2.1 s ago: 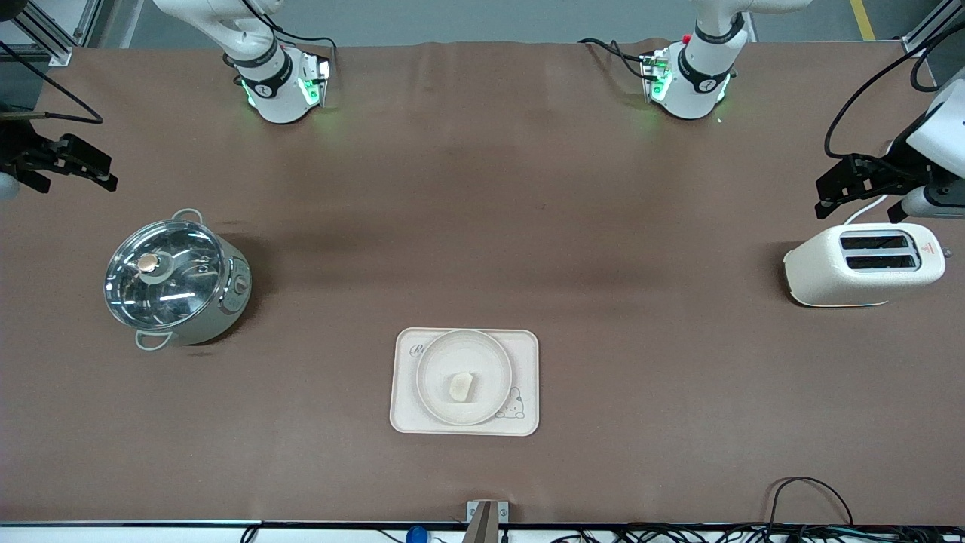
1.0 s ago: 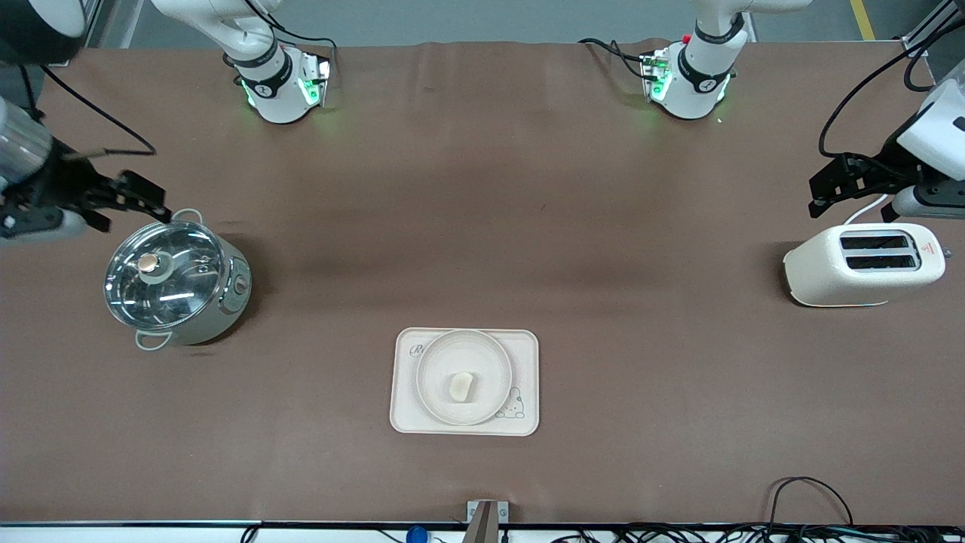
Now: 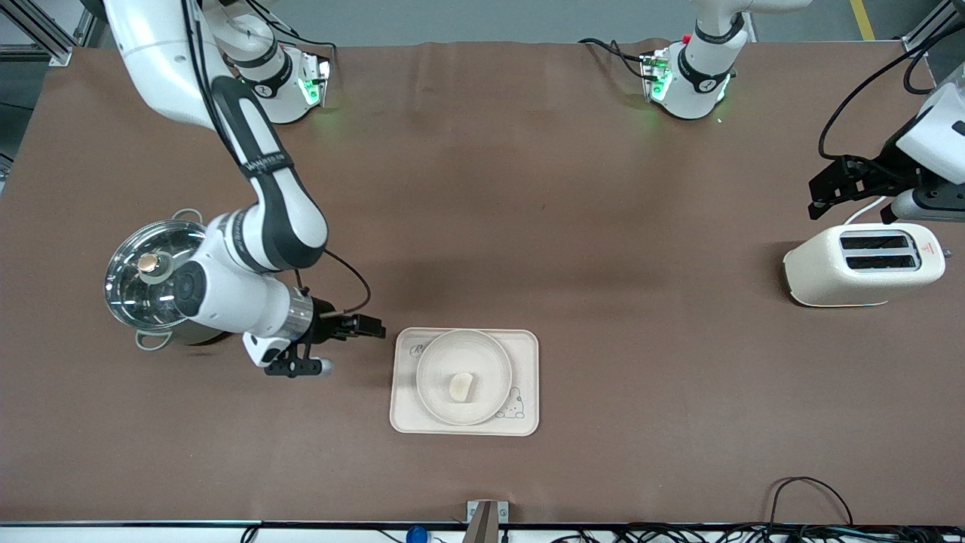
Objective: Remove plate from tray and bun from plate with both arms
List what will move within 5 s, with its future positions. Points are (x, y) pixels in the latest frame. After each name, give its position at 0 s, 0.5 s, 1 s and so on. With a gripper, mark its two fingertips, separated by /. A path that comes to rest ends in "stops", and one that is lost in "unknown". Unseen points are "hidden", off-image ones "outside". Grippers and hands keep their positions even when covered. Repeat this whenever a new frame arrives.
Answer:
round cream plate: (464, 377) (464, 377) (464, 377) (465, 379) (468, 378) (473, 347) (474, 283) (478, 268) (481, 256) stops
small white bun: (461, 388) (461, 388) (461, 388) (463, 390) (466, 389) (472, 359) (476, 294) (479, 278) (481, 265) stops
robot's left gripper: (814, 215)/(880, 219) (814, 214)/(880, 218) (813, 213)/(879, 217) (813, 213)/(878, 217) (812, 213)/(878, 217) (812, 213)/(878, 217) (812, 213)/(878, 217) (812, 213)/(878, 217) (809, 211)/(874, 215) (683, 206)/(742, 205) (513, 266)/(559, 261)
robot's right gripper: (346, 336)/(383, 334) (383, 355)/(417, 358) (407, 365)/(436, 368) (423, 375)/(432, 376) (424, 381)/(426, 381) (435, 353)/(437, 353) (429, 276)/(431, 276) (442, 263)/(443, 262) (431, 262)/(444, 260) (381, 255)/(413, 249) (236, 241)/(273, 234)

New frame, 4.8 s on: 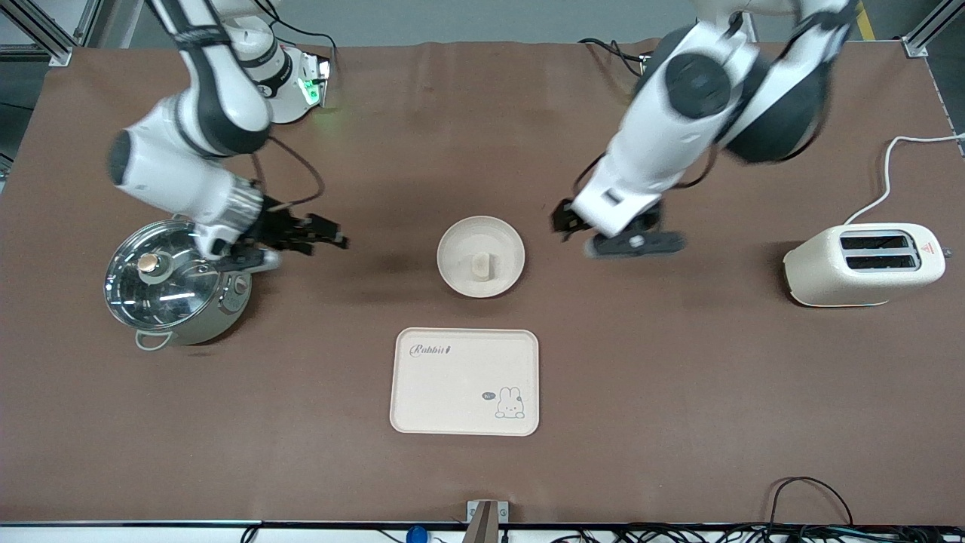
small white bun: (481, 265) hidden hidden hidden hidden hidden (645, 325) (645, 327) (625, 316) (616, 312) (617, 312)
robot's left gripper: (562, 238)/(614, 236) (477, 274)/(518, 267) (458, 267)/(497, 261) (467, 268)/(488, 265) (488, 274)/(493, 273) (598, 315)/(602, 315) (637, 315)/(645, 316) (629, 320)/(666, 323) (634, 322)/(675, 326) (645, 334)/(691, 336) (674, 286)/(728, 285)
robot's right gripper: (310, 251)/(342, 244) (142, 221)/(190, 214) (3, 165)/(72, 162) (19, 195)/(89, 191) (25, 199)/(94, 195) (26, 199)/(95, 195) (26, 200)/(95, 195) (28, 200)/(97, 195) (28, 200)/(97, 195) (34, 196)/(101, 191) (42, 176)/(103, 175)

